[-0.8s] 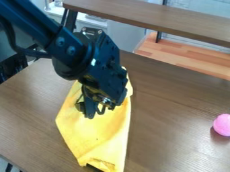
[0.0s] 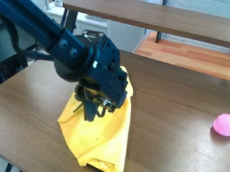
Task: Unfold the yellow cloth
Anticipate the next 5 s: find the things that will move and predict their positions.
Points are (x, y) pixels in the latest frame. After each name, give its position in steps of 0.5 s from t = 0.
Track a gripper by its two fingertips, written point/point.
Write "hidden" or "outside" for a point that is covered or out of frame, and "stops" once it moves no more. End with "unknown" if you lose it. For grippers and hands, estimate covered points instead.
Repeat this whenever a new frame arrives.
black robot gripper: (77, 99)/(81, 95) (79, 104)/(80, 94) (82, 110)/(79, 93) (84, 116)/(79, 91) (78, 110)/(77, 97) (76, 108)/(75, 96) (74, 106)/(74, 95) (75, 112)/(75, 96) (78, 115)/(75, 99) (75, 110)/(75, 100) (73, 104)/(72, 101)

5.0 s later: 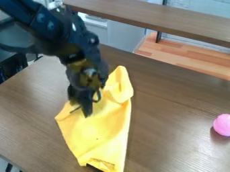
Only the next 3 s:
yellow cloth: (99, 120) (102, 117) (105, 115) (107, 114) (111, 112) (118, 110) (123, 110)
black robot gripper: (73, 104)/(72, 101) (88, 91)/(86, 89) (105, 89)/(107, 88) (123, 87)/(127, 86) (143, 84)/(148, 83) (162, 91)/(167, 89) (176, 94)/(181, 90)

